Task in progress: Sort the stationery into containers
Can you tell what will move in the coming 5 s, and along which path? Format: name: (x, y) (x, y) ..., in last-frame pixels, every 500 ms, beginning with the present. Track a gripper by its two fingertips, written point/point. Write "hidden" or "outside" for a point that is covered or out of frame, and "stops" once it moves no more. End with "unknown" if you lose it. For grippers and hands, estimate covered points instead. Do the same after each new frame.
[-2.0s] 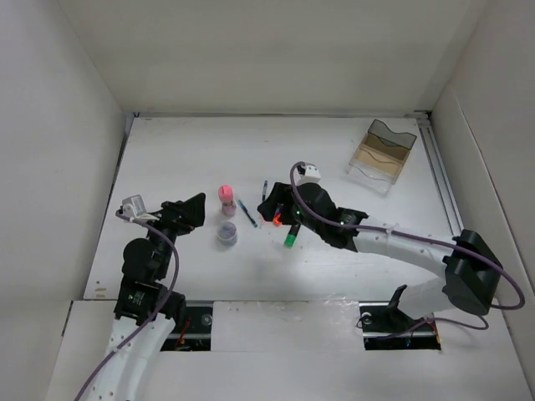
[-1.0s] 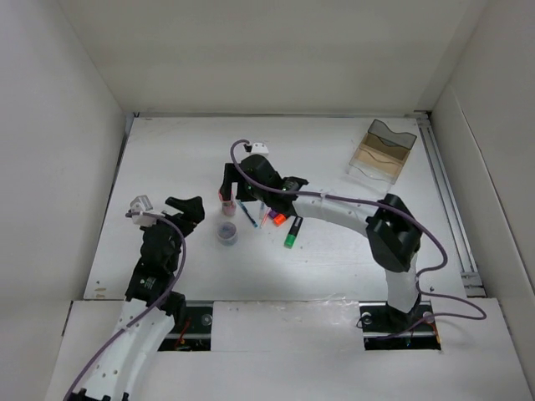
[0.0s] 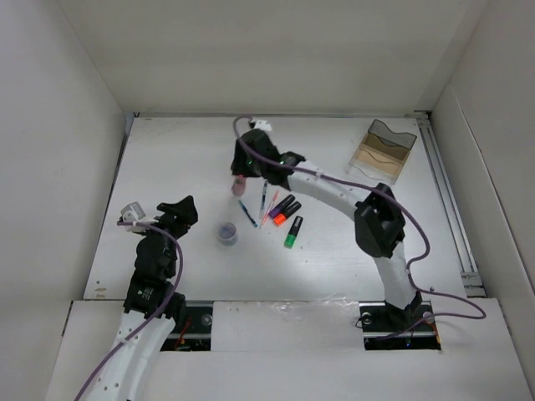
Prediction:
pink-capped bottle: (240, 180) (376, 102) (394, 114) (390, 122) (385, 128) (382, 125) hidden (388, 126) (388, 126) (388, 126) hidden
robot's left gripper: (171, 210)/(190, 196) (180, 207)/(198, 197) (185, 207)/(204, 197) (186, 207)/(205, 197) (187, 207)/(206, 197) (188, 207)/(207, 197) (186, 209)/(204, 199) (177, 216)/(196, 201) (173, 218)/(192, 201) (182, 210)/(200, 196) (204, 211)/(223, 204)
robot's right gripper: (235, 165)/(247, 166) (382, 85)/(390, 95) (402, 99)/(409, 110) (394, 108)/(402, 118) (388, 116)/(397, 127) (385, 87)/(401, 106) (299, 150)/(308, 154) (228, 236)/(253, 229) (219, 241)/(244, 233) (229, 227)/(246, 222) (377, 115)/(389, 128)

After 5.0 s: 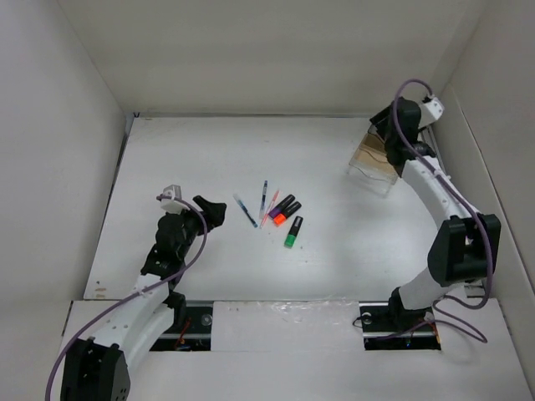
robot's right gripper: (377, 115)/(389, 128) (410, 124)/(418, 139) (405, 128)/(413, 142) (405, 128)/(413, 142) (405, 126)/(415, 144) (402, 131)/(402, 132) (294, 177)/(295, 177) (283, 220)/(302, 225) (288, 222)/(305, 227) (272, 187)/(275, 187) (274, 192)/(278, 193)

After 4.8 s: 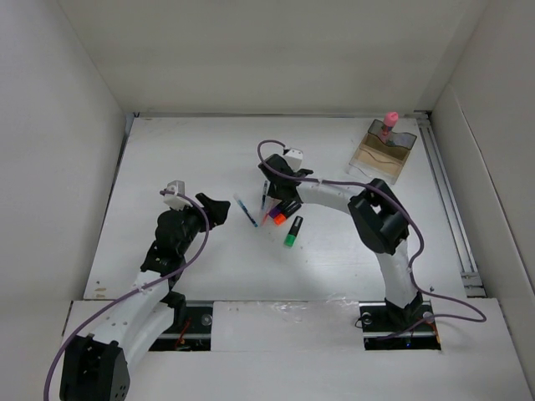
thin orange-pink pen: (269, 209) (278, 207) (334, 164) (374, 153) (380, 150) (367, 145) (341, 156) (322, 174) (315, 182) stops
robot's left gripper: (210, 207)/(228, 202) (210, 207)/(228, 202) (210, 207)/(228, 202) (211, 207)/(228, 202) (211, 207)/(228, 202) (217, 205)/(232, 202) (282, 198)/(295, 203) (302, 197)/(316, 205) (310, 196)/(320, 202) (310, 196)/(314, 198) (304, 195)/(307, 196)
robot's right gripper: (275, 191)/(280, 192) (274, 193)/(275, 194) (307, 155)/(308, 155) (390, 149)/(390, 150) (388, 146)/(387, 147) (385, 141)/(385, 142) (343, 133)/(344, 134) (326, 154)/(327, 154) (315, 165)/(316, 165) (317, 164)/(317, 164) (323, 169)/(324, 169)

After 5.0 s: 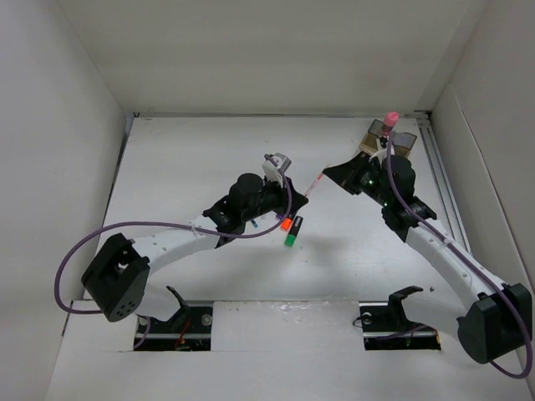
thin orange-pink pen: (314, 184) (311, 193) (307, 202) (307, 207) (306, 209) (339, 175) (389, 148) (393, 139) (380, 139) (378, 142) (379, 156)
robot's left gripper: (304, 196)/(307, 198) (299, 195)/(302, 197) (300, 210)/(303, 212) (302, 214)/(304, 216) (301, 215)/(303, 217) (282, 196)/(303, 215) (270, 193)/(294, 208) stops
robot's right gripper: (324, 171)/(325, 172) (321, 181)/(332, 189) (313, 191)/(322, 198) (314, 199)/(317, 202) (313, 198)/(314, 199) (351, 166)/(352, 167) (406, 146)/(406, 148) (410, 135)/(410, 137) (390, 138)/(390, 140) (391, 139)/(392, 141) (390, 133)/(394, 149)

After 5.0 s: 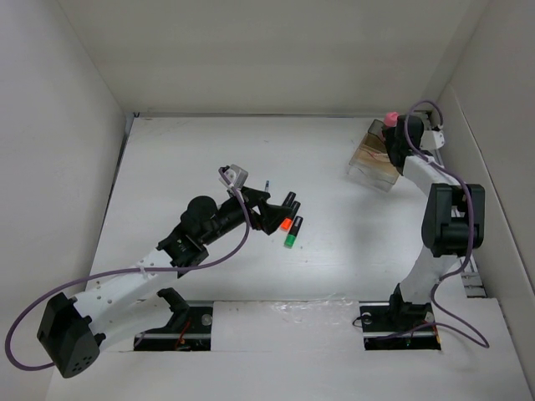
dark blue pen with clear cap: (265, 200) (265, 200) (265, 200) (265, 200) (268, 194) (273, 187) (278, 179) (363, 144) (376, 151) (381, 151) (390, 152)
robot's left gripper: (269, 193)/(291, 209) (265, 193)/(287, 205) (239, 189)/(255, 189) (234, 188)/(250, 188) (232, 188)/(249, 188) (232, 188)/(249, 189) (233, 189)/(249, 190) (238, 191)/(254, 192) (241, 191)/(257, 193) stops
robot's right gripper: (390, 133)/(394, 148) (389, 142)/(389, 143) (280, 159)/(286, 162) (267, 171)/(281, 174) (266, 188)/(275, 189) (266, 203)/(273, 204) (276, 188)/(276, 188) (371, 129)/(371, 129) (363, 154)/(363, 154) (375, 145)/(375, 145) (392, 151)/(392, 151)

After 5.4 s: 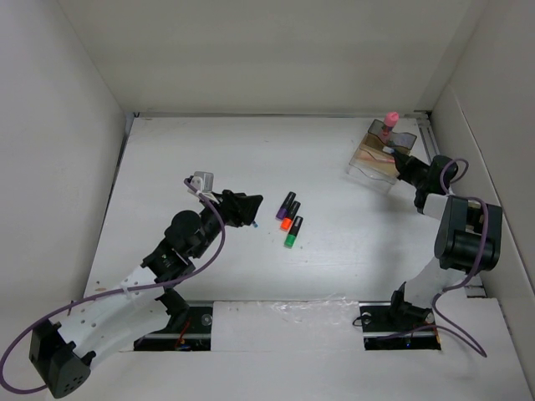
dark blue pen with clear cap: (396, 155) (396, 155) (391, 158) (385, 160) hidden (385, 160) stops
robot's left gripper: (245, 193)/(260, 195) (244, 193)/(260, 195) (245, 193)/(261, 195) (245, 193)/(261, 195) (204, 193)/(225, 186) (229, 194)/(245, 190) (232, 193)/(248, 188) (208, 193)/(218, 184) (197, 196)/(207, 187) (203, 195)/(213, 187) (201, 193)/(212, 185)
robot's right gripper: (394, 152)/(394, 152) (394, 152)/(394, 152) (399, 145)/(390, 156) (393, 123)/(393, 124) (287, 138)/(287, 138) (306, 181)/(310, 183) (288, 210)/(288, 210) (256, 229)/(266, 228) (242, 214)/(250, 213) (246, 215)/(250, 213) (258, 197)/(258, 197)

